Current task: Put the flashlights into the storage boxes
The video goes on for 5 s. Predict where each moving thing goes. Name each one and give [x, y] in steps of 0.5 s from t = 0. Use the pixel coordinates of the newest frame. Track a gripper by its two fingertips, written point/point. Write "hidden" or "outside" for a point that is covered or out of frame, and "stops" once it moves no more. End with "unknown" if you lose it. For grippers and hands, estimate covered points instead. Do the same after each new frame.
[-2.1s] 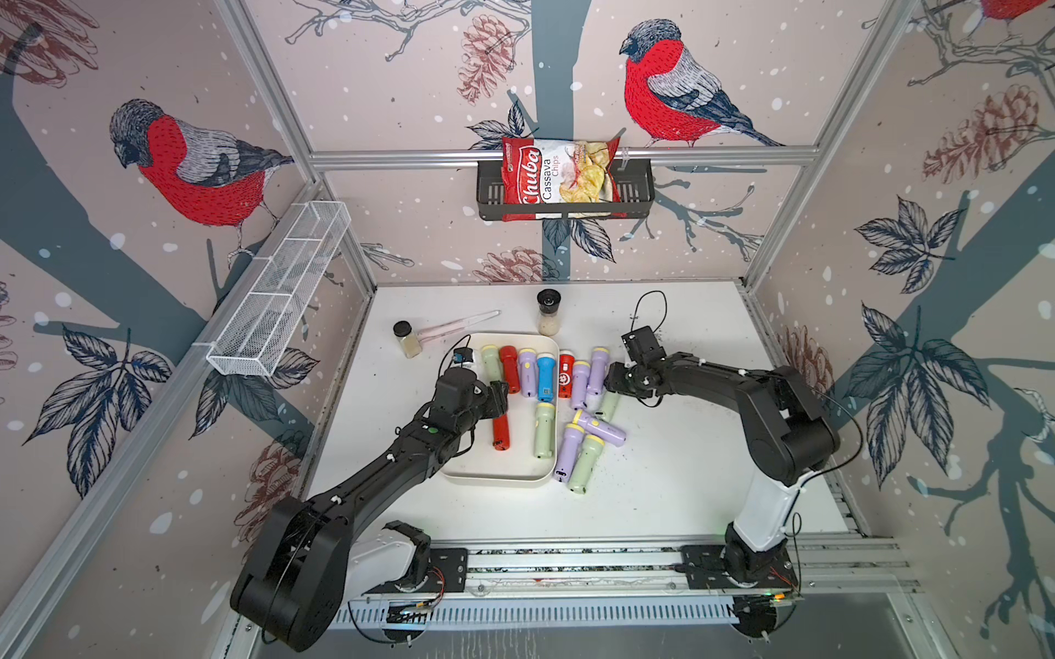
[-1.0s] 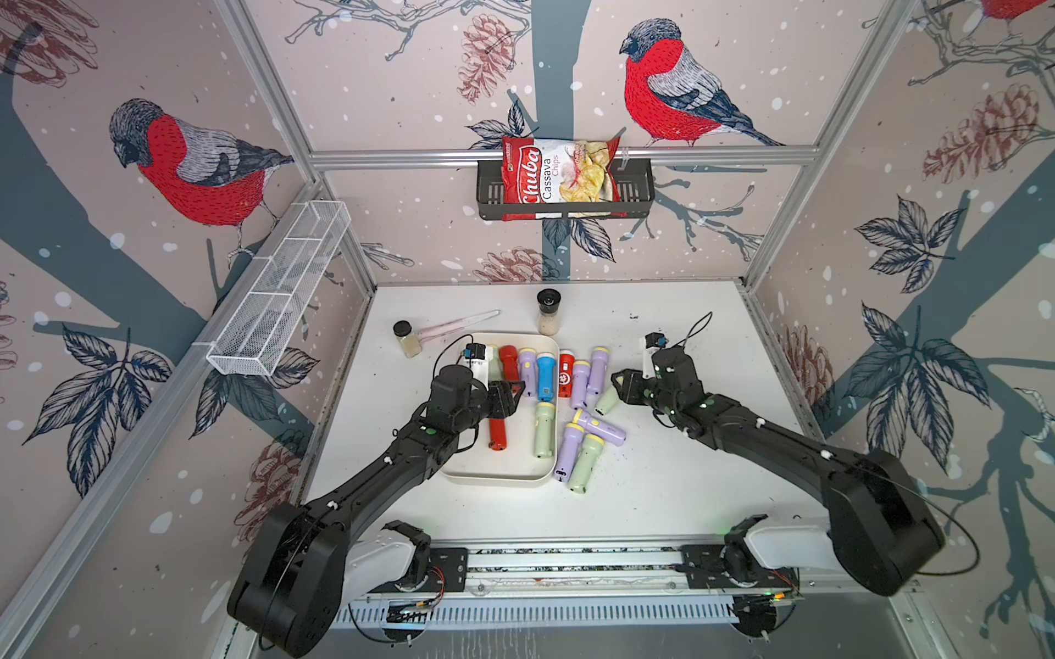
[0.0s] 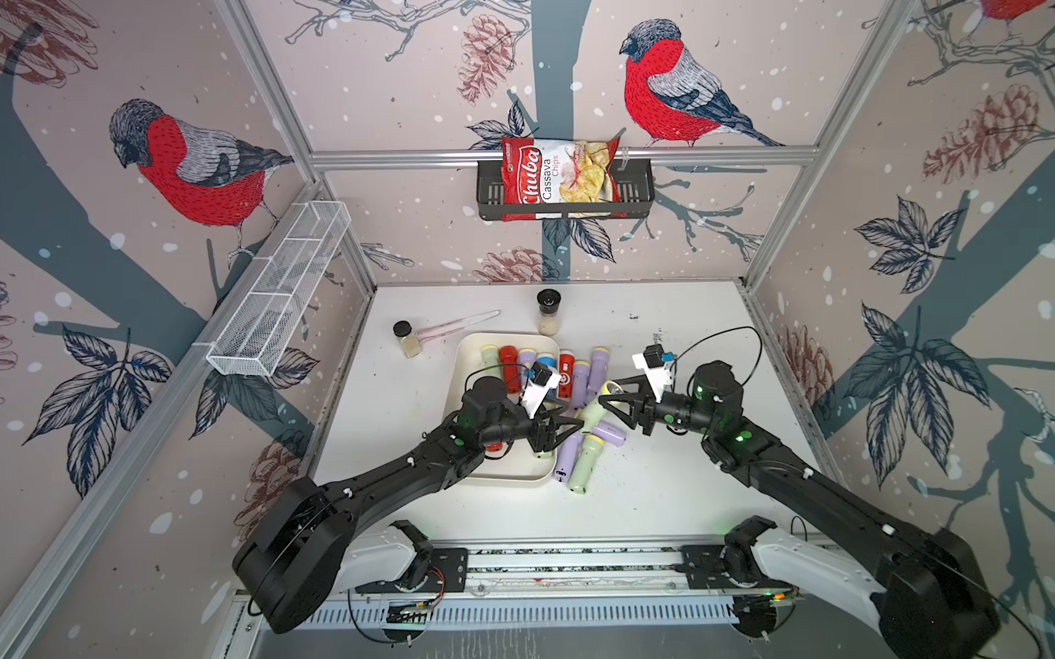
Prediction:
green flashlight: [597, 407] [593, 410] [592, 410] [578, 402] [522, 391] [478, 384] [473, 379] stops
robot's left gripper: [570, 406]/[583, 423] [583, 412]/[593, 431] [585, 415]/[593, 431] [576, 411]/[584, 423] [520, 400]/[534, 404] [473, 403]/[487, 400] [468, 386]/[482, 383] [468, 381]/[485, 377] [469, 367]/[484, 364] [465, 385]/[477, 383] [471, 401]/[479, 400]

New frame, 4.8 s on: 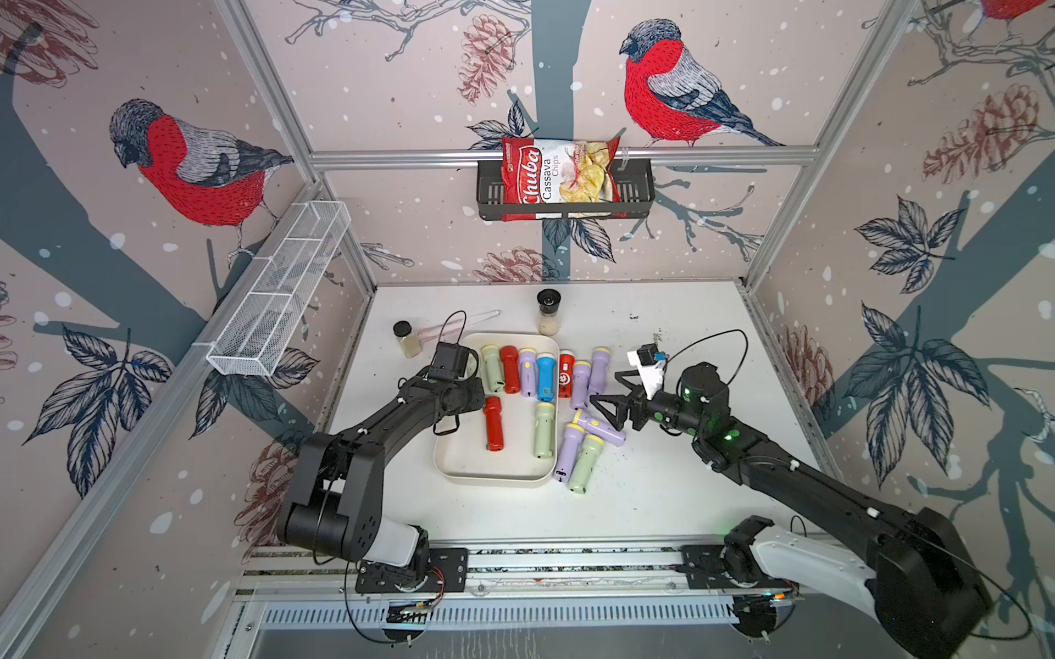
robot's left gripper: [468, 399]/[478, 397] [472, 399]/[479, 397] [470, 384]/[482, 381] [483, 379]/[497, 377] [486, 382]/[500, 381] [487, 382]/[500, 381] [485, 382]/[499, 381] [485, 381]/[498, 380] [485, 380]/[498, 379] [486, 379]/[499, 378] [505, 381]/[517, 380]
robot's right gripper: [591, 398]/[614, 376] [593, 398]/[617, 376] [598, 392]/[624, 374] [599, 373]/[632, 366] [593, 370]/[628, 372] [588, 382]/[614, 383] [596, 386]/[614, 387] [601, 387]/[616, 387] [604, 387]/[618, 387] [608, 389]/[622, 390] [605, 399]/[618, 399]

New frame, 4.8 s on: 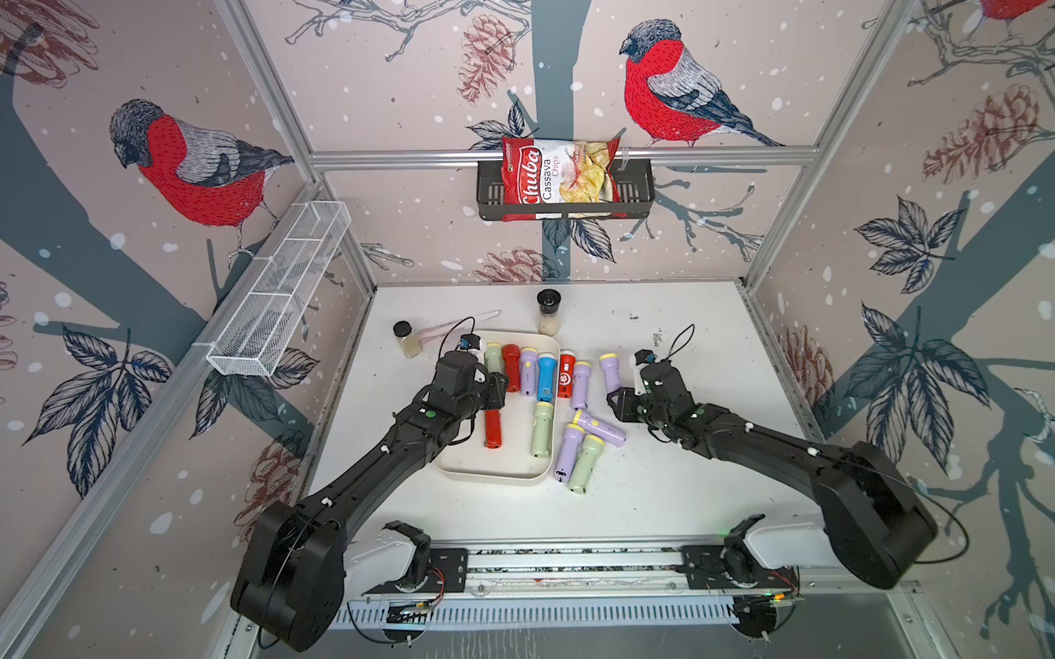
purple flashlight: [613, 382] [604, 384] [595, 385] [589, 384] [584, 381] [552, 397] [520, 417] [519, 424] stops
robot's left gripper: [496, 380]/[508, 379] [526, 380]/[537, 380] [563, 382]/[576, 385] [579, 383]/[594, 387] [583, 383]/[593, 385] [544, 381]/[557, 382] [515, 426]/[529, 426] [512, 430]/[526, 430] [516, 426]/[531, 427] [515, 420]/[533, 421] [513, 405]/[532, 407]
robot's right gripper: [608, 397]/[621, 398] [603, 400]/[615, 399] [594, 404]/[605, 402] [582, 404]/[594, 400] [578, 403]/[590, 399] [576, 397]/[609, 387] [587, 390]/[620, 384] [588, 392]/[620, 386] [588, 393]/[621, 387] [589, 392]/[622, 386] [595, 404]/[631, 396]

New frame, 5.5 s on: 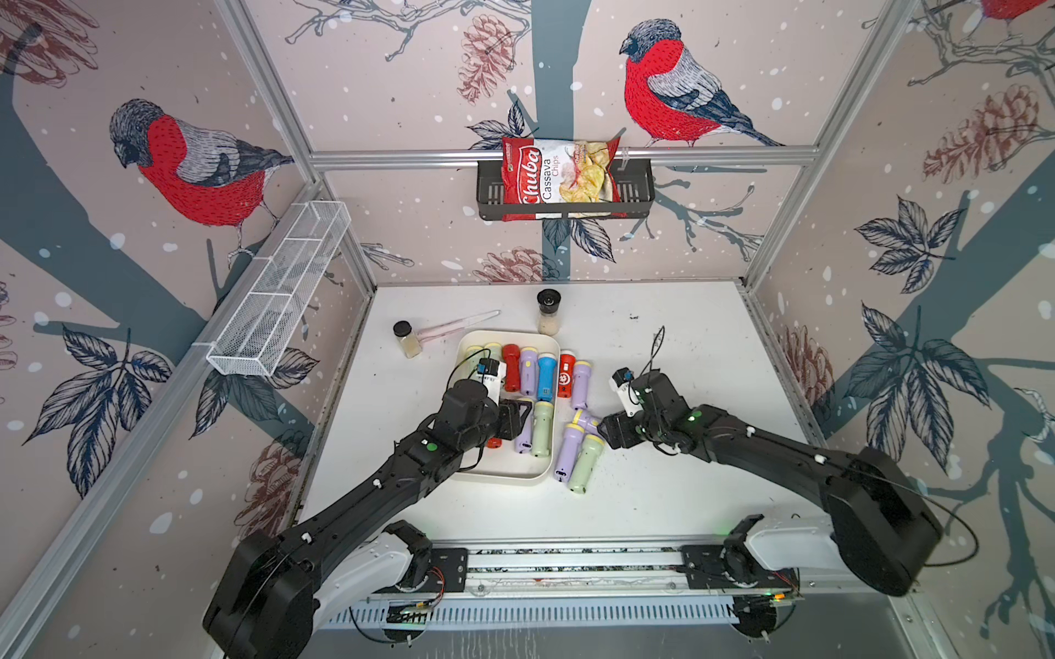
purple flashlight: [600, 428] [600, 428] [600, 424] [607, 419] [608, 409] [595, 395] [583, 395] [578, 401] [570, 393] [522, 398] [499, 415]
robot's left gripper: [513, 403]/[531, 405] [513, 404]/[531, 406] [514, 402]/[531, 404] [514, 400]/[532, 402] [523, 400]/[539, 403] [562, 398]/[572, 413] [576, 399]/[583, 423] [579, 400]/[584, 420] [578, 399]/[581, 409] [516, 395]/[529, 397] [495, 419]/[508, 418]
robot's right gripper: [598, 430]/[625, 419] [597, 436]/[620, 425] [602, 437]/[619, 430] [606, 435]/[619, 429] [606, 430]/[620, 425] [595, 410]/[603, 398] [587, 422]/[589, 405] [586, 428]/[585, 411] [584, 425]/[586, 401] [583, 412]/[603, 387] [574, 418]/[595, 394]

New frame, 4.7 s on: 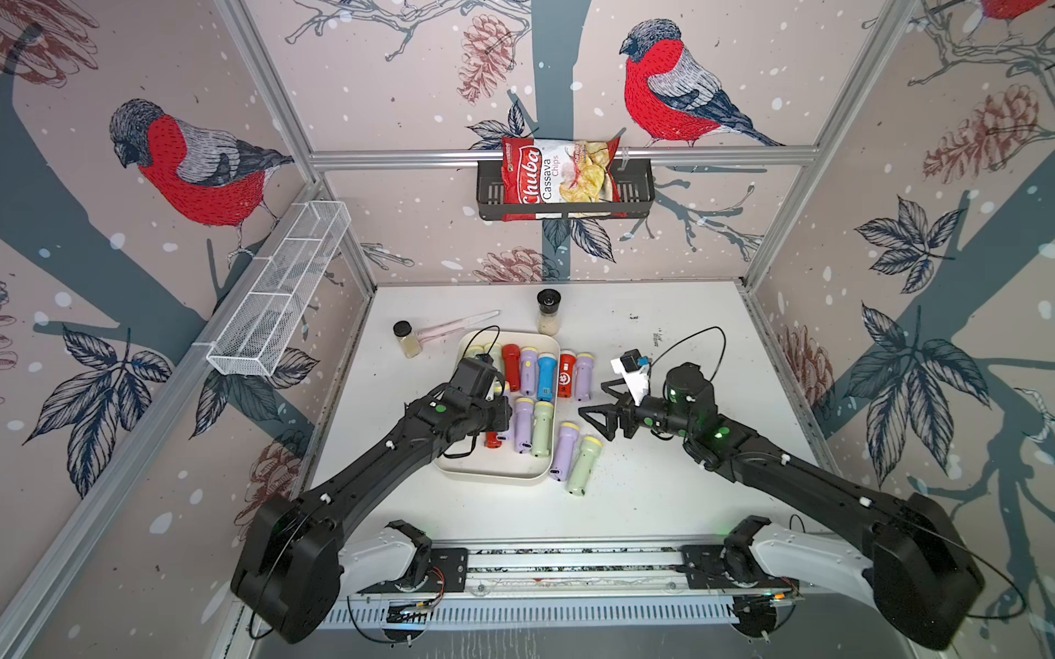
purple flashlight: [493, 405] [503, 422] stops
purple flashlight: [582, 377] [582, 377] [582, 377] [582, 377] [582, 377] [583, 377] [587, 378] [595, 380] [605, 378] [600, 373] [583, 376]
robot's left gripper: [497, 412]/[510, 412] [499, 420]/[512, 419] [498, 425]/[516, 424] [497, 402]/[516, 401] [499, 404]/[517, 403] [498, 403]/[517, 402] [498, 404]/[516, 403] [500, 397]/[517, 397] [516, 384]/[531, 386] [552, 380]/[565, 389] [564, 376]/[579, 387]
robot's right gripper: [579, 412]/[600, 388] [573, 417]/[595, 393] [574, 419]/[596, 395] [573, 396]/[603, 380] [572, 393]/[600, 390] [570, 387]/[592, 385] [581, 389]/[596, 387] [593, 395]/[608, 393] [595, 392]/[610, 389] [588, 389]/[602, 383] [573, 395]/[586, 387]

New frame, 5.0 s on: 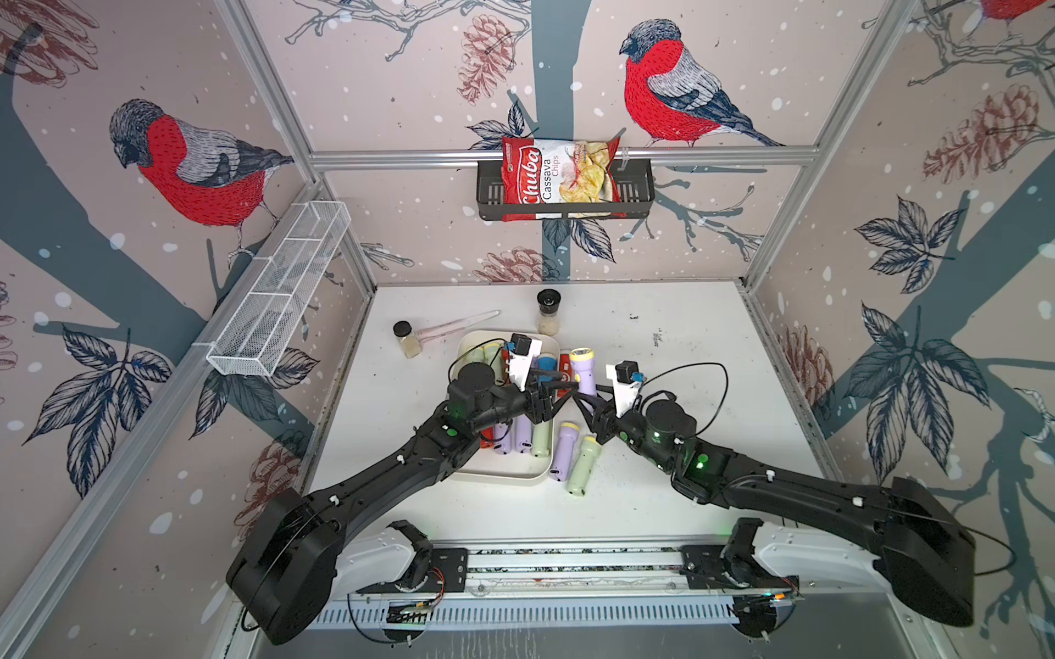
purple flashlight: [584, 376] [570, 381] [567, 382] [539, 383] [508, 400] [476, 417] [467, 428] stops
robot's left gripper: [563, 376]/[578, 386] [569, 377]/[580, 385] [569, 377]/[577, 384] [535, 369]/[546, 372] [478, 397]/[492, 395] [462, 412]/[476, 410] [460, 425]/[474, 423] [451, 429]/[472, 425] [474, 403]/[494, 401] [547, 420]/[567, 424] [577, 389]/[597, 394]
robot's right gripper: [574, 394]/[587, 387] [561, 400]/[574, 390] [559, 401]/[572, 391] [566, 406]/[601, 385] [583, 393]/[616, 379] [577, 396]/[610, 382] [576, 396]/[609, 382] [577, 397]/[609, 383] [581, 392]/[615, 380] [608, 380]/[640, 379] [622, 384]/[653, 386]

